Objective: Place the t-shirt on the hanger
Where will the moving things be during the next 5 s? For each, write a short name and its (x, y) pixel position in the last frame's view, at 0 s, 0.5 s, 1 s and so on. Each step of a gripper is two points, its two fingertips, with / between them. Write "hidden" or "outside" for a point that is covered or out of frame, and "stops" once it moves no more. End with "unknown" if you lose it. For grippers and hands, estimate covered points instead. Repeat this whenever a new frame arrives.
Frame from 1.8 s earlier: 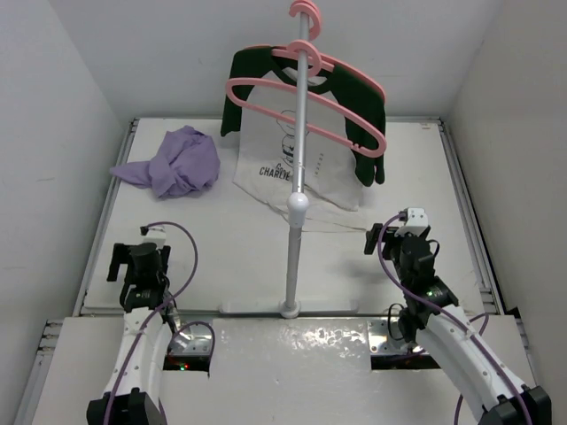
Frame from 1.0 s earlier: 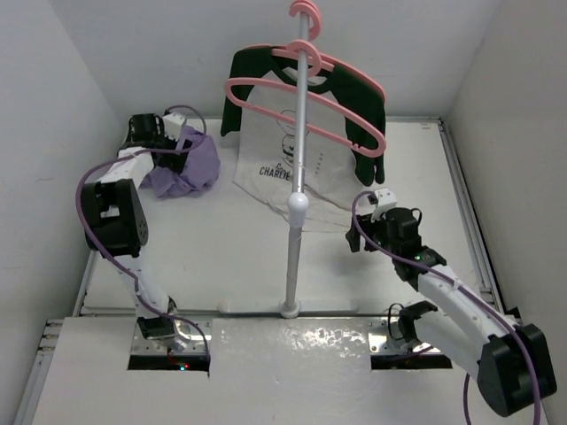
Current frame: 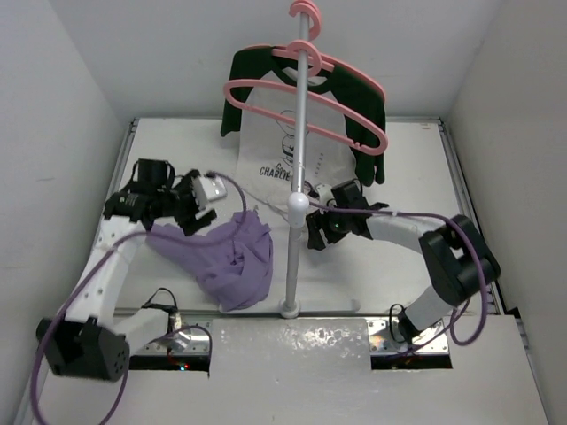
purple t-shirt: (223, 259) (223, 259) (223, 259) (221, 241) (218, 217) stops
pink plastic hanger: (306, 106) (306, 106) (306, 106) (301, 105) (293, 104) (293, 104) (296, 105) (299, 106) (304, 107) stops
robot's left gripper: (201, 198)/(211, 223) (222, 198)/(236, 215) (228, 219)/(230, 221) (199, 144)/(201, 146) (211, 238)/(211, 240) (207, 209)/(214, 226) (202, 211)/(214, 216) (223, 172)/(225, 172) (236, 172)/(250, 188) (183, 177)/(200, 182) (202, 232)/(217, 243)
robot's right gripper: (308, 246)/(323, 236) (276, 225)/(289, 216) (263, 236)/(265, 235) (272, 183)/(272, 183) (277, 207)/(282, 204) (280, 223)/(291, 218) (262, 222)/(269, 218) (257, 250)/(257, 250) (268, 246)/(275, 237) (250, 201)/(259, 190) (238, 212)/(248, 199)

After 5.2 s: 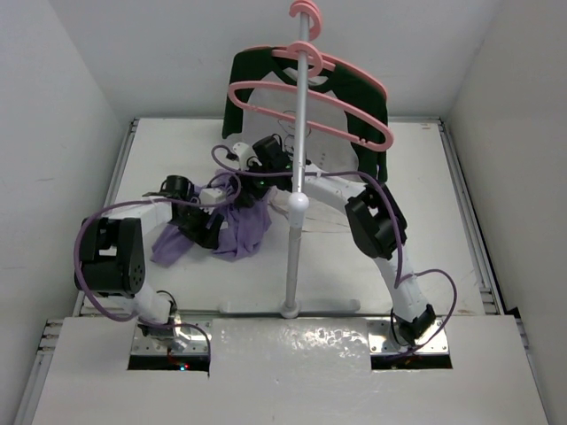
purple t-shirt: (218, 216) (223, 213) (225, 212) (226, 213) (225, 213) (223, 211) (223, 222) (225, 228) stops
pink plastic hanger: (310, 106) (304, 106) (302, 106) (301, 106) (301, 105) (303, 104) (308, 102) (296, 103) (308, 102) (302, 103) (300, 103)
robot's left gripper: (203, 236)/(218, 247) (208, 229)/(209, 230) (211, 186)/(215, 191) (229, 228)/(238, 251) (220, 230)/(221, 231) (197, 151)/(199, 153) (215, 200)/(216, 201) (224, 202)/(225, 203) stops
robot's right gripper: (236, 203)/(246, 191) (256, 201)/(256, 200) (288, 222)/(289, 221) (284, 217)/(284, 217) (288, 216)/(289, 215) (279, 198)/(280, 197) (277, 213)/(286, 207) (313, 227)/(330, 209) (338, 173)/(348, 151) (335, 100)/(347, 78) (320, 96)/(329, 78)

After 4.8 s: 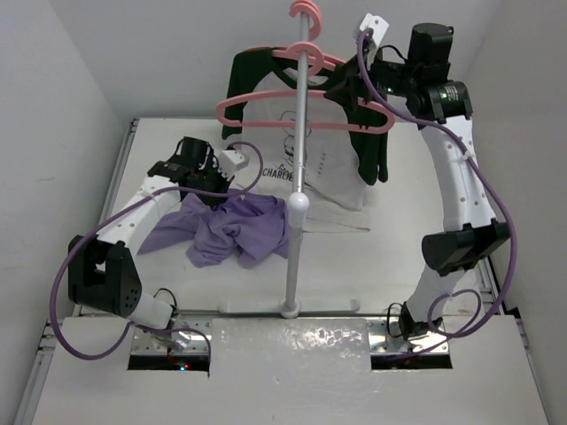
pink plastic hanger: (305, 104) (294, 102) (294, 95) (298, 99) (306, 126) (313, 166) (314, 199) (300, 211) (291, 201) (297, 193) (295, 197)
robot's left gripper: (223, 199)/(225, 200) (223, 198)/(224, 200) (223, 198)/(224, 200) (223, 199)/(224, 201) (222, 200)/(224, 201) (223, 200)/(224, 201) (219, 204)/(220, 205) (218, 193)/(220, 195) (212, 196)/(214, 197) (218, 199)/(224, 202) (217, 196)/(219, 197)
robot's right gripper: (325, 93)/(336, 73) (318, 105)/(325, 92) (318, 105)/(318, 104) (323, 110)/(324, 109) (330, 138)/(331, 137) (337, 175)/(338, 174) (335, 222)/(335, 221) (317, 220)/(318, 219) (308, 201)/(308, 200) (321, 194)/(321, 193) (309, 201)/(309, 200)

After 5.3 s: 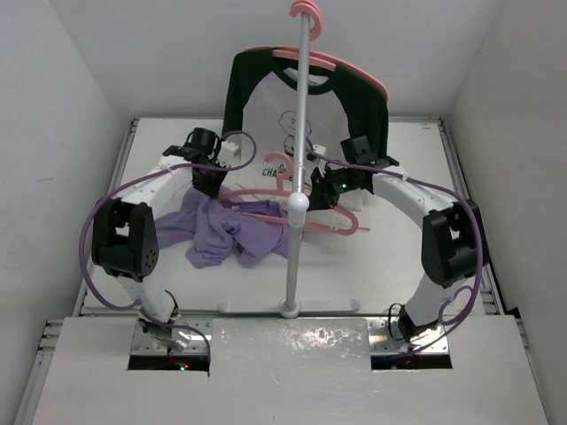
purple t-shirt: (225, 227) (223, 226) (218, 223) (213, 232) (213, 235) (214, 234) (214, 224) (219, 214) (222, 213) (217, 211) (216, 211)
pink plastic hanger: (287, 204) (285, 206) (277, 206) (281, 237) (282, 243) (283, 242) (279, 233) (271, 220) (263, 211) (256, 207) (255, 206)
robot's left gripper: (215, 195)/(217, 196) (219, 183)/(221, 184) (230, 179)/(231, 181) (211, 201)/(215, 218) (212, 205)/(220, 218) (224, 214)/(231, 221) (230, 209)/(232, 210) (256, 185)/(256, 186) (278, 174)/(281, 182) (209, 139)/(232, 155) (207, 181)/(211, 209)
robot's right gripper: (304, 209)/(304, 208) (301, 213)/(302, 212) (293, 214)/(293, 213) (300, 239)/(300, 238) (298, 244)/(298, 243) (298, 243)/(298, 242) (297, 241)/(297, 240) (288, 221)/(288, 221) (279, 216)/(280, 215) (273, 213)/(273, 212) (272, 211)/(272, 210)

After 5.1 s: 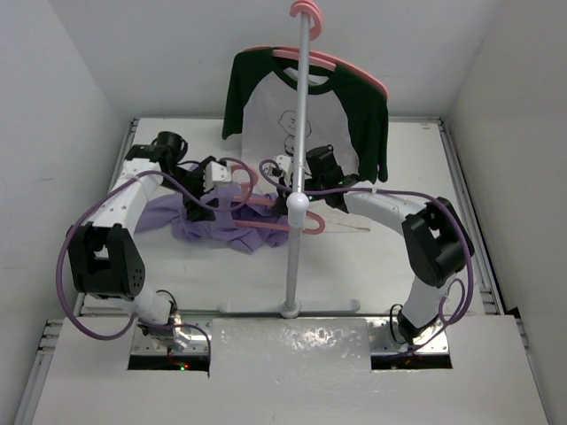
purple t-shirt: (216, 212) (216, 212) (215, 212) (214, 213) (214, 213) (218, 212) (227, 211) (233, 211) (231, 210) (235, 213) (241, 216)
pink plastic hanger: (255, 206) (256, 206) (253, 208) (246, 215) (245, 216) (246, 204) (245, 191) (248, 195) (250, 197) (256, 201) (264, 208)
robot's left gripper: (213, 190)/(215, 219) (221, 195)/(221, 217) (219, 215)/(219, 217) (213, 219)/(213, 222) (212, 220)/(212, 222) (213, 212)/(213, 215) (202, 200)/(203, 203) (205, 202)/(206, 204) (215, 197)/(215, 200) (227, 205)/(227, 208) (236, 212)/(235, 215)
robot's right gripper: (272, 211)/(272, 210) (271, 211)/(271, 210) (266, 205)/(273, 187) (265, 205)/(281, 186) (266, 209)/(286, 194) (284, 200)/(285, 199) (315, 195)/(315, 195) (318, 191)/(318, 190) (296, 188)/(298, 184) (289, 193)/(289, 193) (292, 204)/(300, 178)

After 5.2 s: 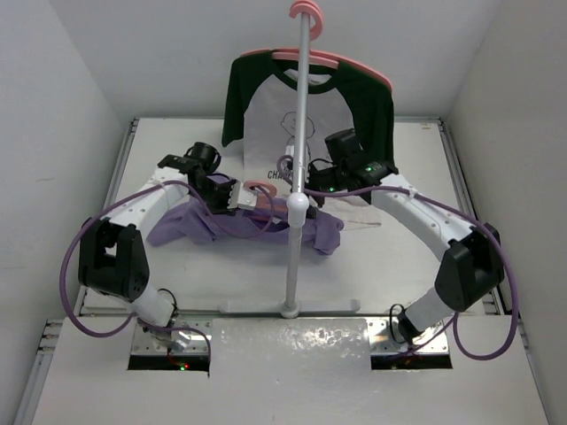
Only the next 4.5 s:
purple t-shirt: (244, 218) (252, 217) (261, 214) (257, 206) (254, 199) (256, 196) (259, 195) (267, 204) (283, 215) (297, 221)
pink plastic hanger: (267, 210) (275, 205) (285, 197) (275, 184) (266, 172) (269, 167) (273, 166) (285, 175) (305, 189) (325, 195)
robot's left gripper: (237, 213)/(236, 215) (232, 211)/(232, 214) (205, 179)/(213, 209) (162, 147)/(189, 159) (208, 179)/(235, 186) (232, 167)/(233, 167) (206, 176)/(208, 177) (177, 148)/(201, 166) (197, 160)/(215, 183) (196, 156)/(215, 179)
robot's right gripper: (287, 214)/(290, 193) (273, 214)/(273, 213) (293, 203)/(293, 202) (294, 190)/(295, 189) (271, 176)/(272, 176) (270, 171)/(271, 171) (280, 163)/(280, 162) (299, 184)/(300, 183) (317, 197)/(318, 196) (341, 194)/(341, 193)

